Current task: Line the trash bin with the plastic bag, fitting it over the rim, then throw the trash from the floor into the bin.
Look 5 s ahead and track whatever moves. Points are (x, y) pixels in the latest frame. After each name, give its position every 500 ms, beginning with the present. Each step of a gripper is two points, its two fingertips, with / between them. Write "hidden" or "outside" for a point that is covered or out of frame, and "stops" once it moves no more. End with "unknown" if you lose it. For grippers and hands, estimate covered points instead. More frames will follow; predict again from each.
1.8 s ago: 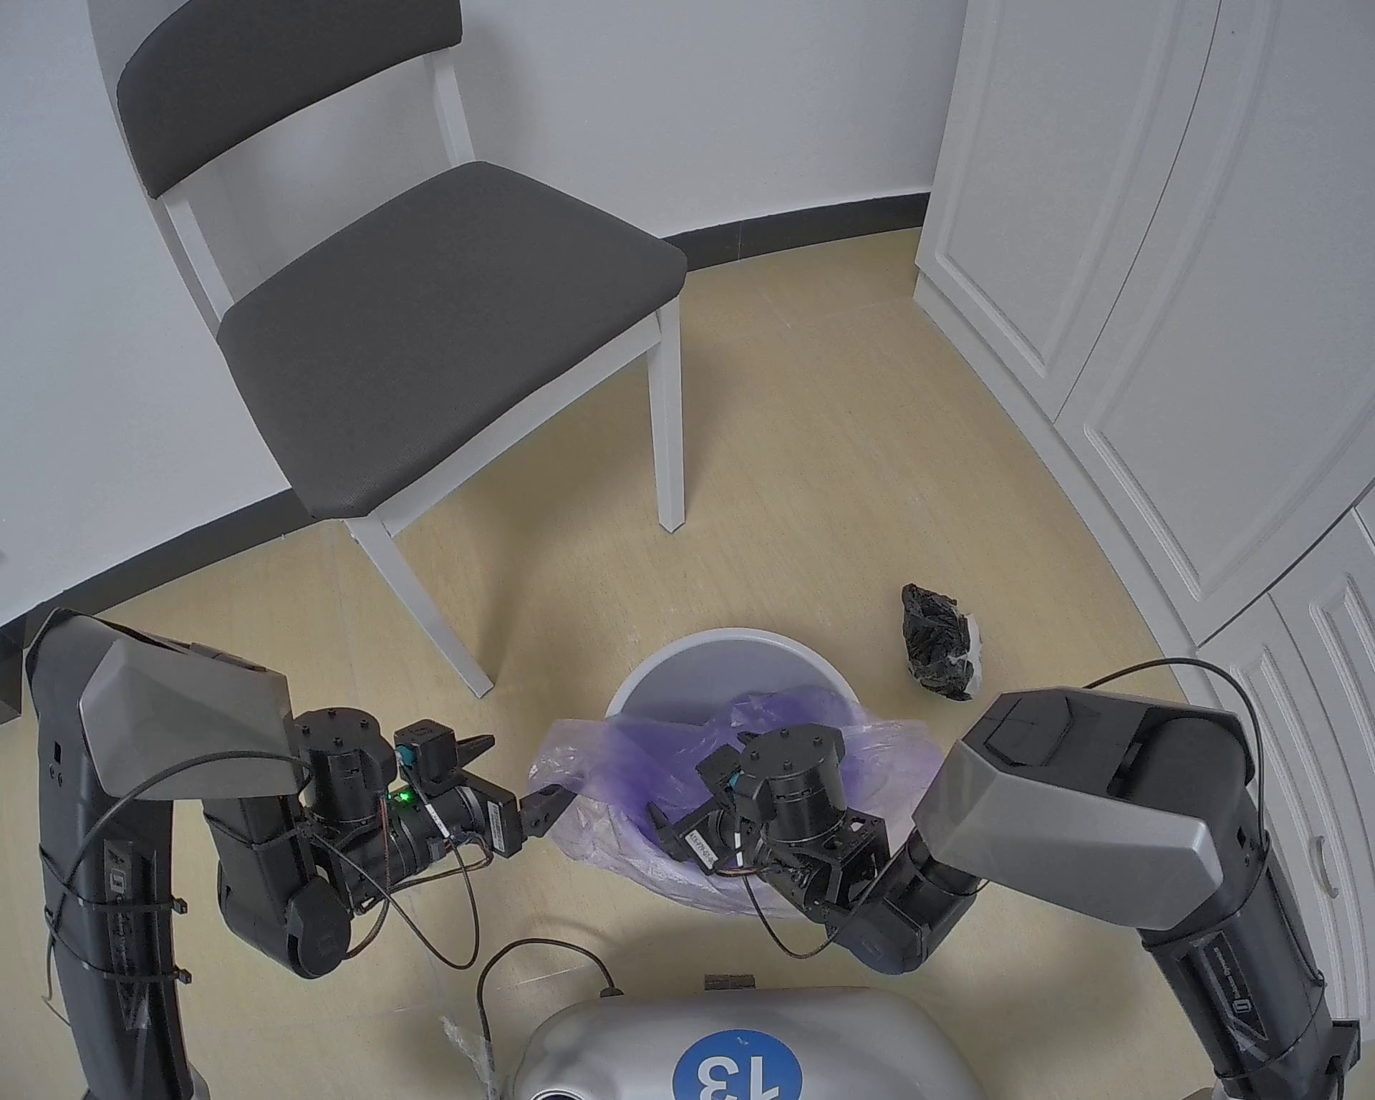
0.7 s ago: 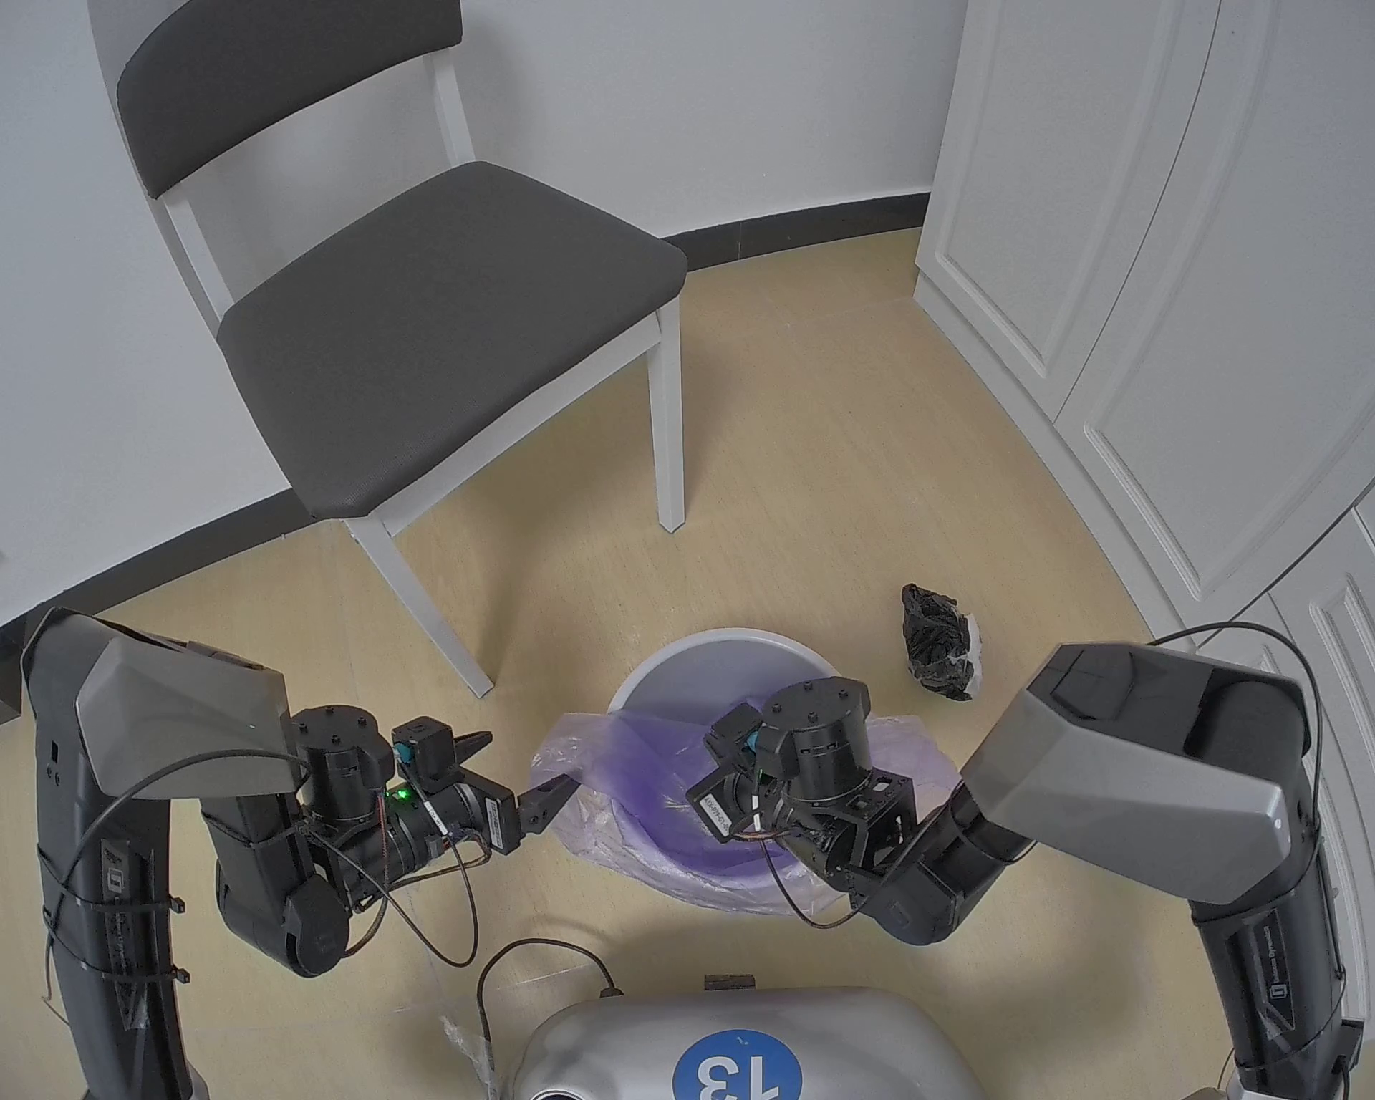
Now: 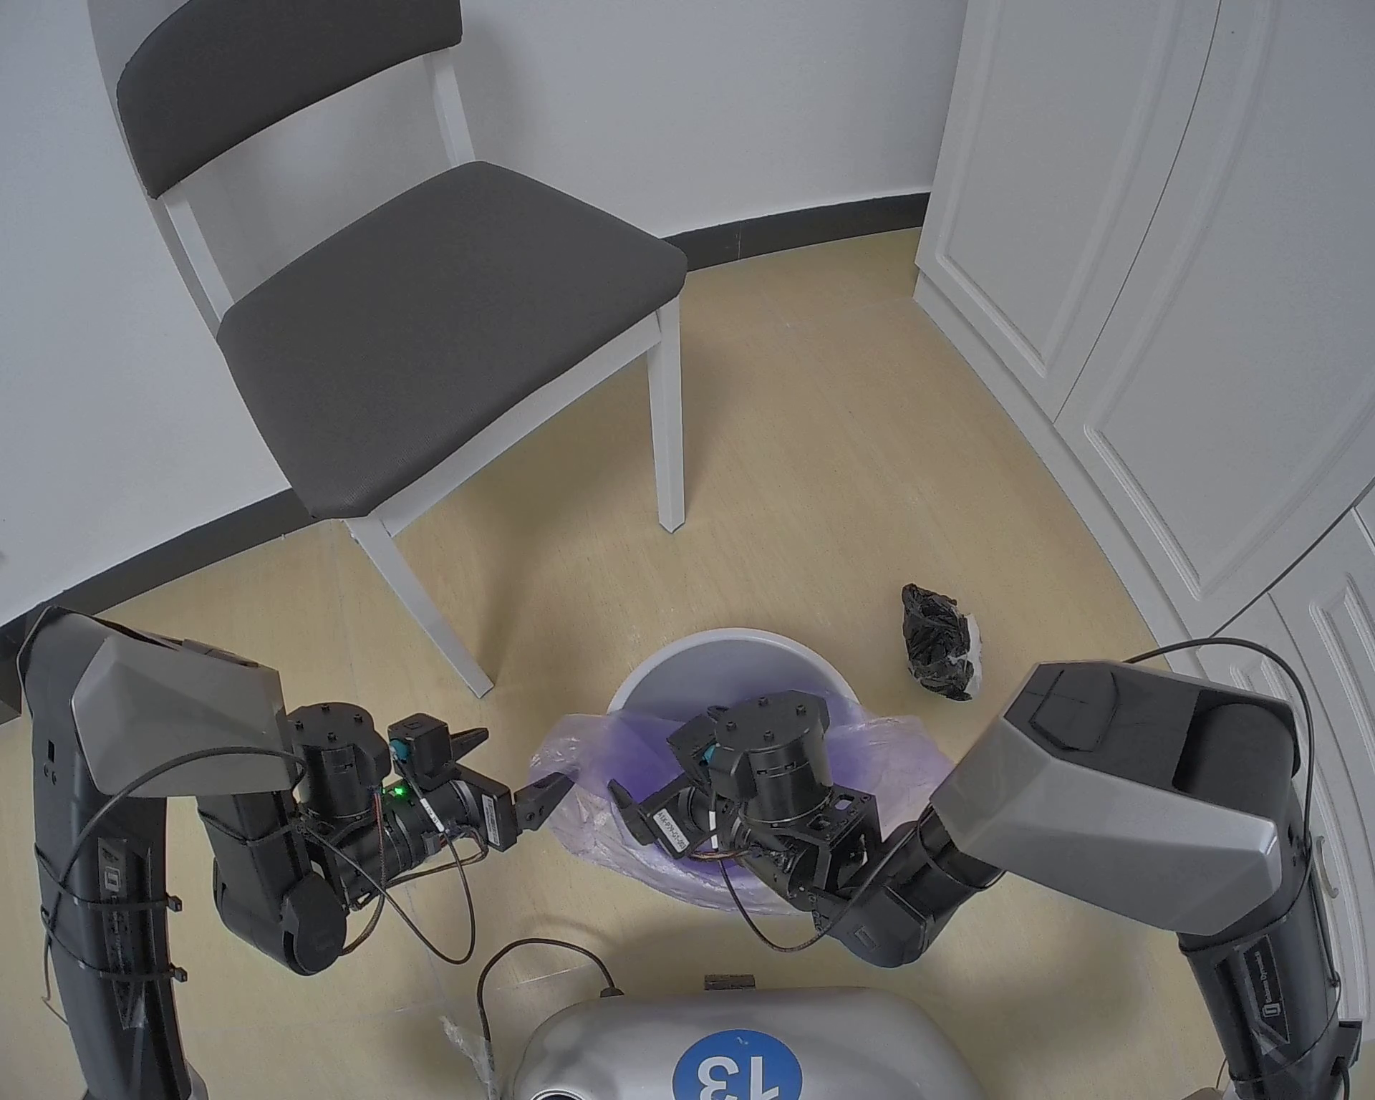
purple plastic bag: (739, 801) (741, 801) (740, 800) (739, 799) (743, 798) (749, 783) (749, 769) (741, 777) (737, 780) stops
robot's right gripper: (612, 782)/(706, 715) (618, 797)/(714, 728) (595, 801)/(691, 730) (592, 795)/(685, 729) (638, 743)/(643, 739) (671, 672)/(676, 669) (632, 597)/(637, 595) (576, 649)/(676, 587) (631, 741)/(728, 663) (644, 764)/(737, 692) (635, 768)/(726, 700)

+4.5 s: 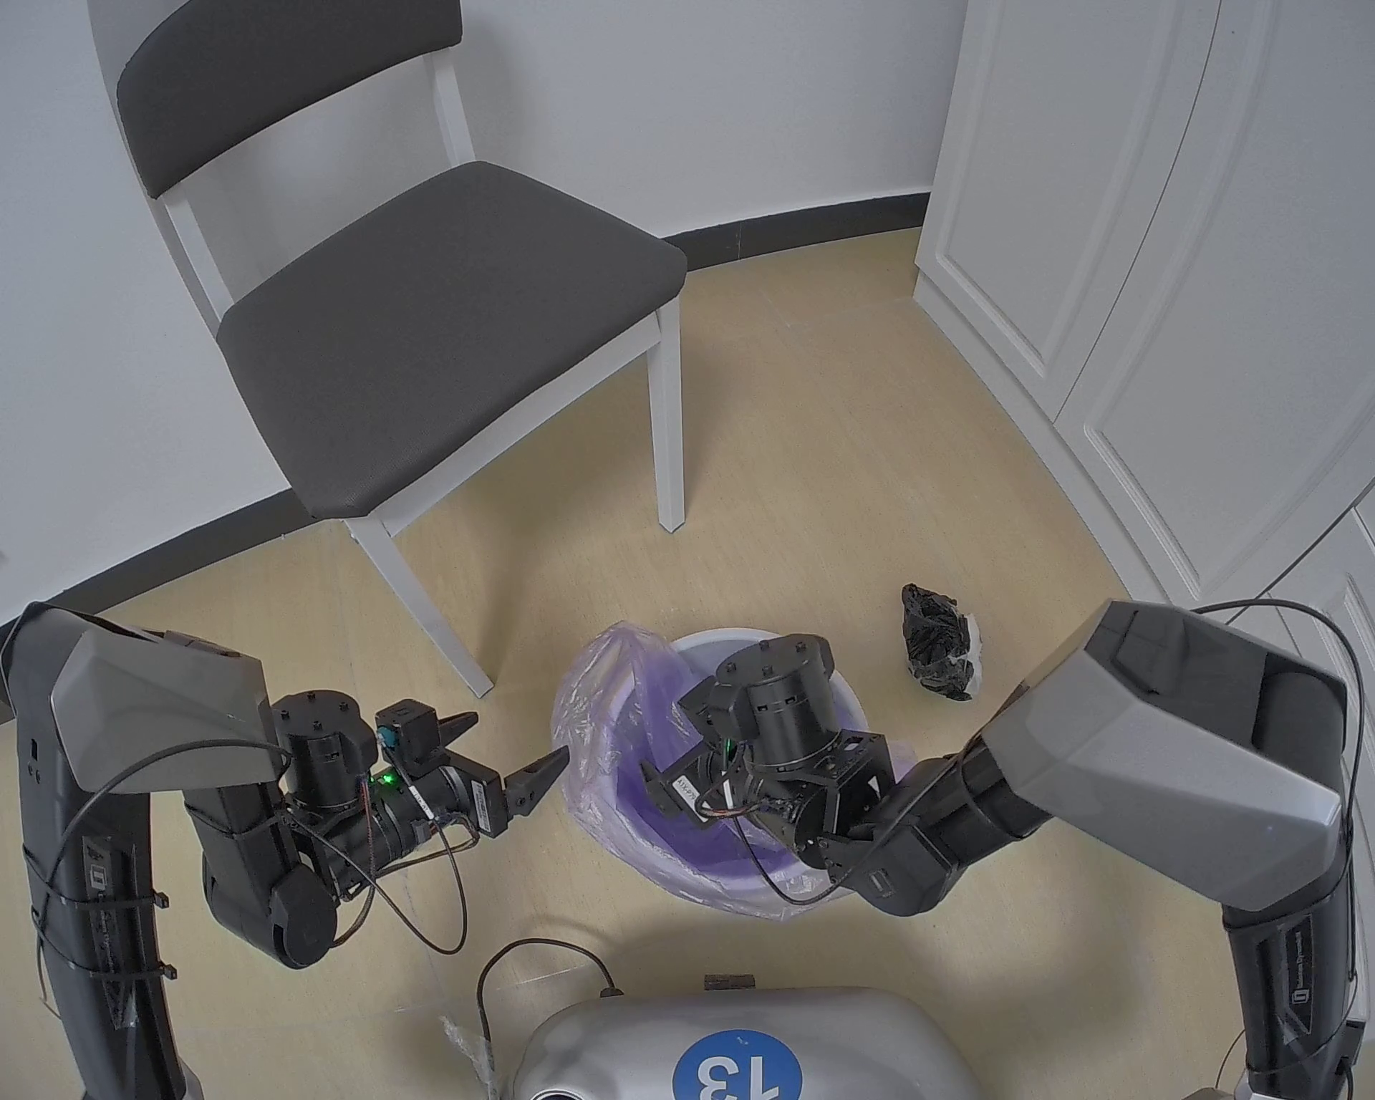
purple plastic bag: (733, 782) (730, 782) (730, 778) (739, 762) (743, 746) (742, 747) (741, 750) (739, 750) (741, 741) stops
robot's right gripper: (644, 763)/(738, 690) (635, 767)/(725, 699) (691, 734)/(696, 731) (745, 630)/(750, 627) (741, 567)/(745, 564) (722, 573)/(787, 528) (728, 646)/(821, 578) (763, 690)/(826, 633) (810, 604)/(814, 601) (828, 584)/(832, 581) (795, 587)/(819, 571)

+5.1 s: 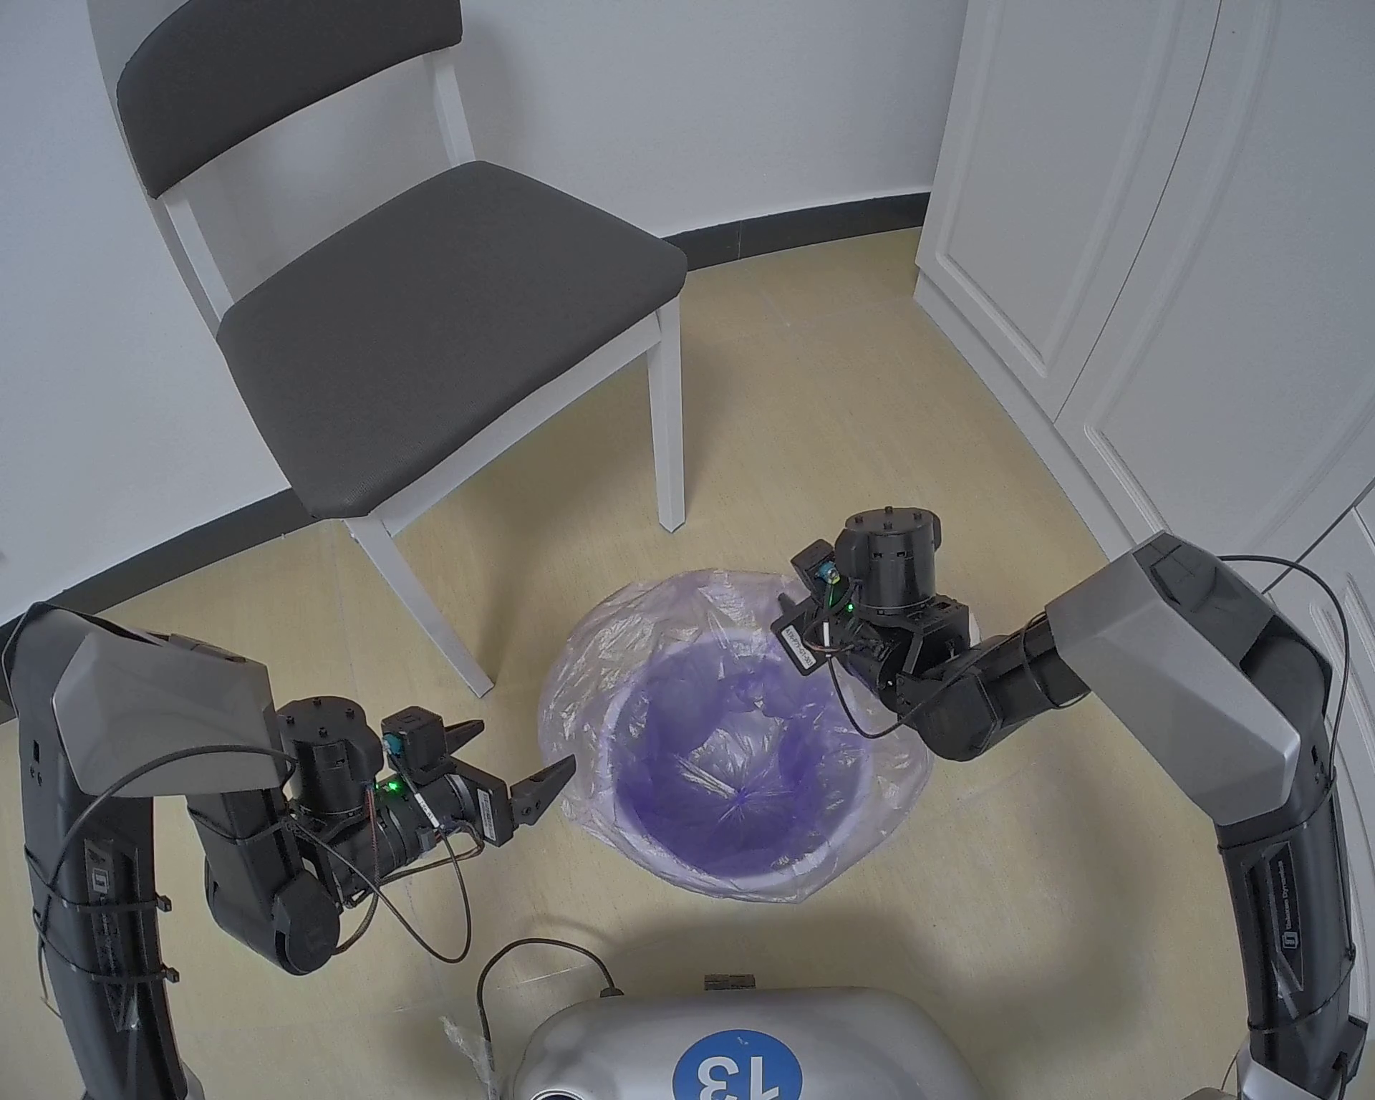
robot's left gripper: (487, 731)/(575, 769) (490, 694)/(584, 742) (523, 666)/(621, 712) (545, 612)/(642, 654) (549, 604)/(641, 640) (541, 597)/(629, 631) (541, 618)/(626, 651) (535, 637)/(618, 669) (517, 600)/(604, 631) (487, 635)/(578, 675) (476, 661)/(566, 705)
robot's right gripper: (775, 604)/(833, 564) (784, 621)/(877, 561) (803, 613)/(904, 562) (820, 651)/(924, 620) (850, 642)/(949, 616) (857, 639)/(953, 614) (856, 652)/(948, 627) (860, 671)/(949, 647) (865, 651)/(954, 627) (888, 660)/(980, 632) (892, 736)/(983, 695)

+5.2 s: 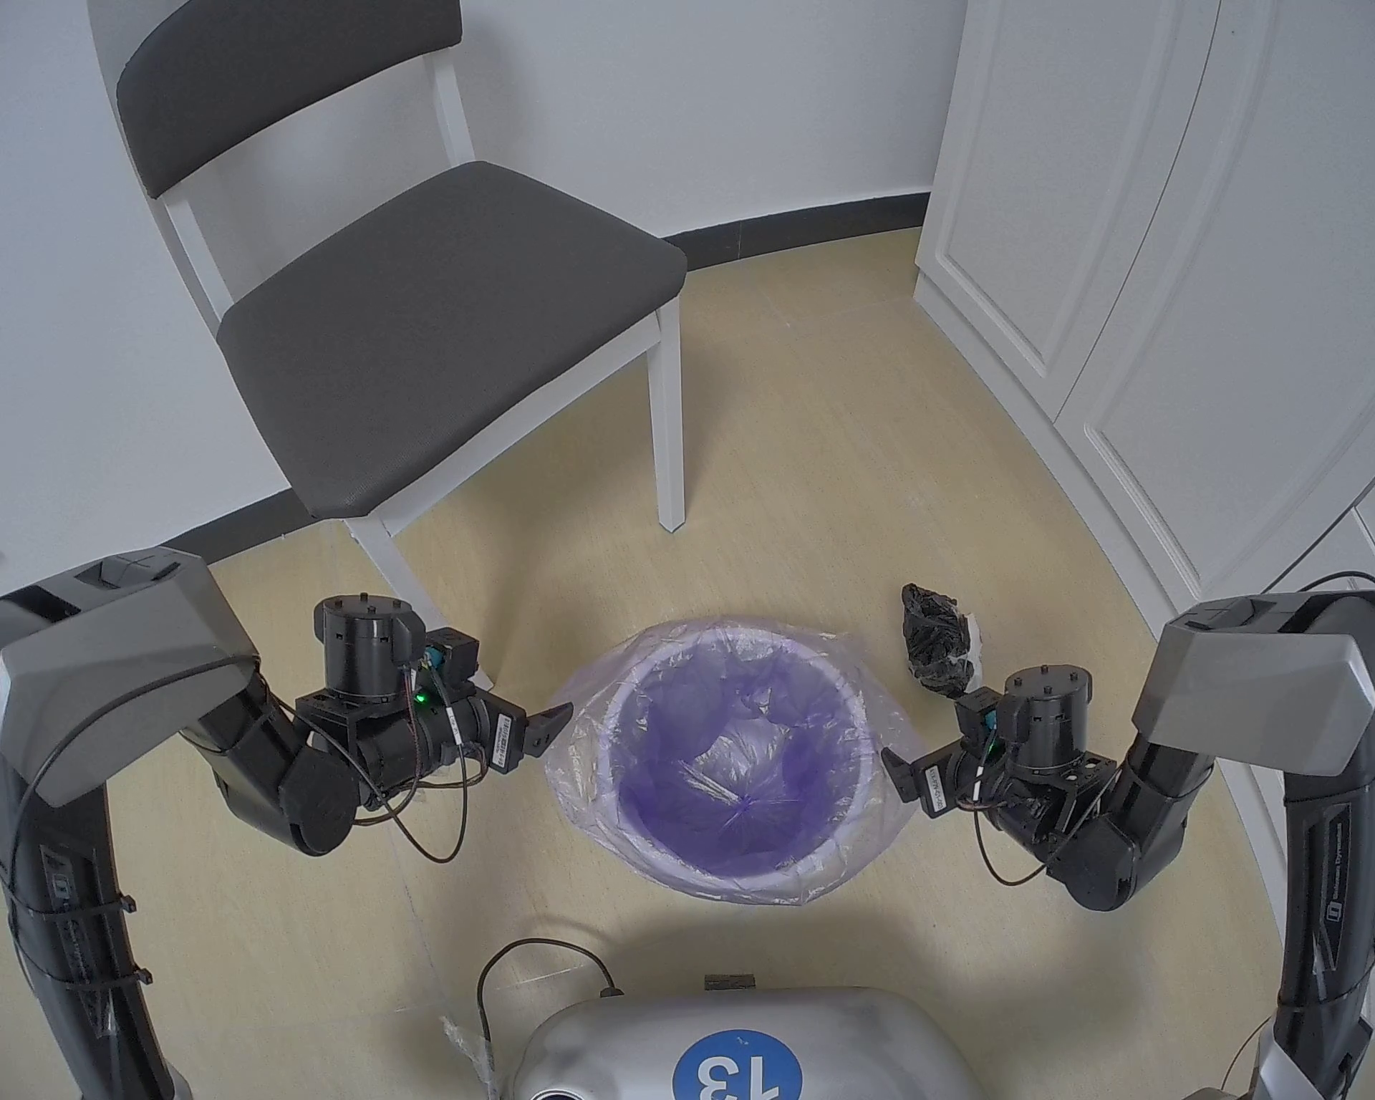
robot's left gripper: (482, 673)/(570, 716) (502, 691)/(585, 733) (515, 701)/(594, 740) (508, 709)/(586, 747) (492, 681)/(575, 720) (488, 627)/(577, 666) (475, 645)/(564, 681) (472, 660)/(562, 695) (472, 667)/(562, 700) (467, 639)/(558, 661) (451, 739)/(534, 771)
robot's right gripper: (886, 752)/(976, 710) (870, 753)/(957, 713) (856, 745)/(939, 706) (859, 747)/(937, 704) (906, 722)/(988, 676) (909, 690)/(995, 646) (871, 753)/(948, 699) (864, 691)/(933, 643) (884, 712)/(953, 664) (954, 693)/(1043, 657) (989, 713)/(1083, 713)

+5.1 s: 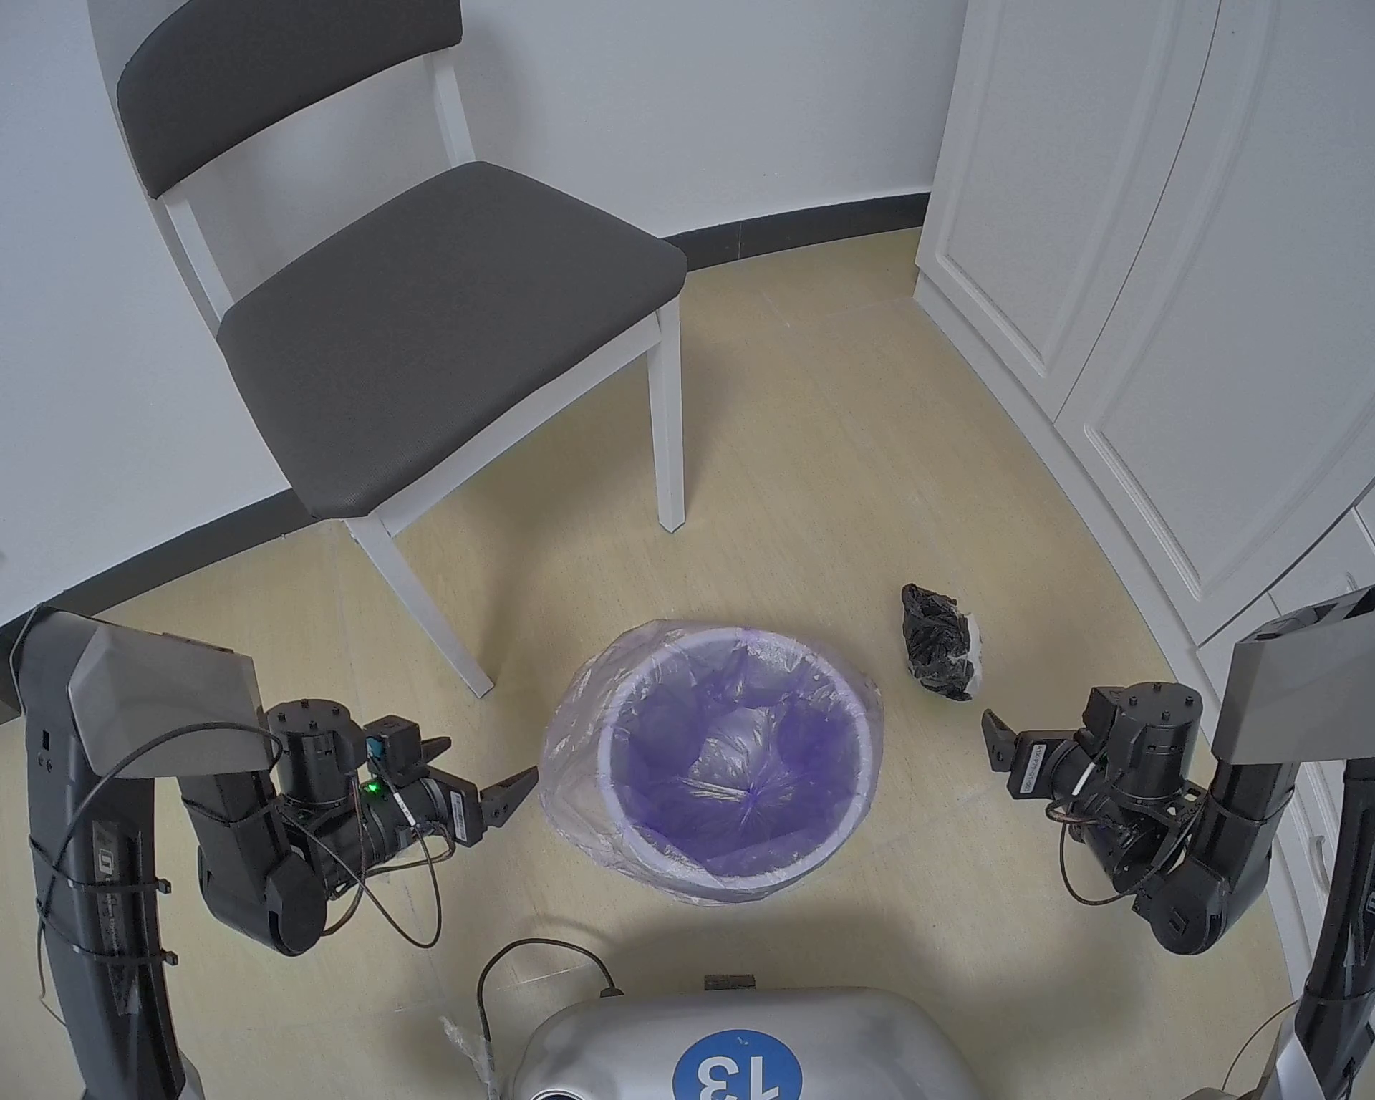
robot's left gripper: (454, 750)/(536, 783) (494, 770)/(573, 806) (514, 734)/(586, 768) (510, 734)/(582, 771) (461, 709)/(541, 747) (494, 631)/(584, 668) (538, 614)/(626, 649) (545, 617)/(632, 651) (546, 642)/(630, 676) (524, 651)/(608, 682) (483, 633)/(571, 664)
robot's right gripper: (991, 714)/(1083, 720) (989, 714)/(1080, 723) (984, 728)/(1077, 733) (975, 746)/(1069, 747) (970, 754)/(1066, 750) (972, 753)/(1068, 749) (972, 752)/(1067, 749) (975, 747)/(1071, 745) (982, 738)/(1077, 737) (941, 744)/(1041, 722) (880, 797)/(959, 734)

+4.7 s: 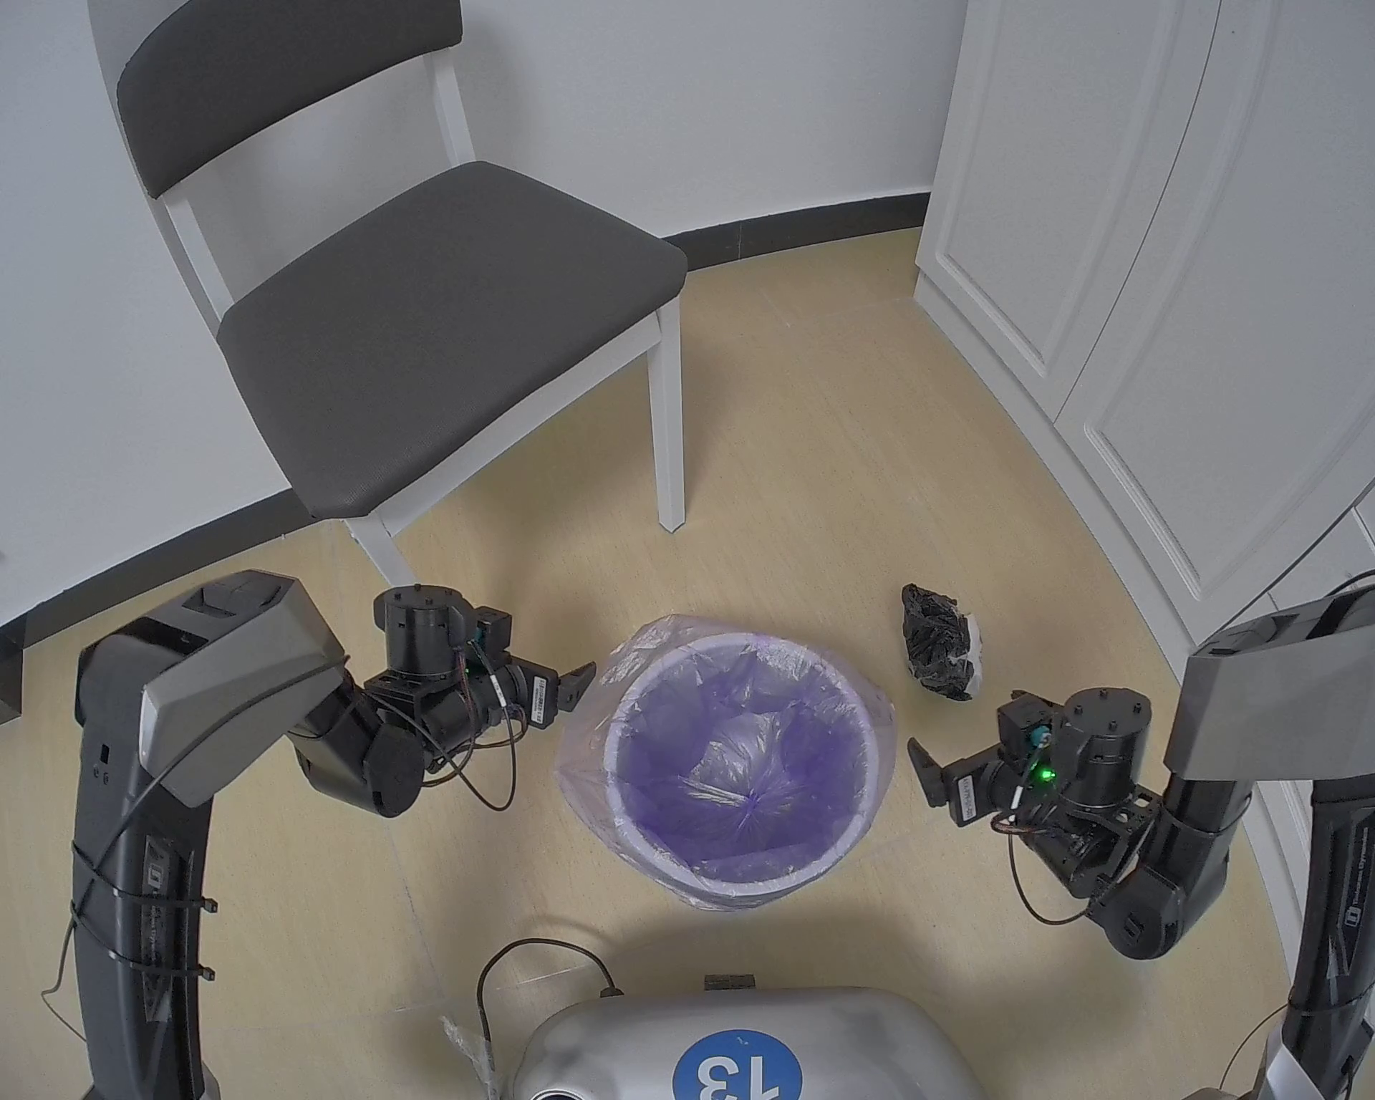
purple plastic bag: (730, 761) (728, 761) (709, 759) stops
white round trash bin: (743, 763) (743, 763) (724, 757) stops
robot's left gripper: (506, 641)/(590, 671) (483, 631)/(573, 663) (485, 644)/(576, 675) (478, 669)/(570, 701) (475, 684)/(569, 719) (455, 646)/(556, 684) (395, 590)/(506, 627) (381, 564)/(497, 596) (370, 549)/(488, 578) (347, 555)/(466, 583) (347, 556)/(467, 585)
robot's right gripper: (907, 748)/(1002, 700) (860, 796)/(935, 732) (830, 754)/(899, 696) (833, 749)/(904, 693) (899, 673)/(978, 620) (1004, 583)/(1101, 545) (1106, 586)/(1209, 563) (1128, 672)/(1223, 665) (1013, 630)/(1100, 635) (967, 638)/(1045, 647) (945, 675)/(1020, 682)

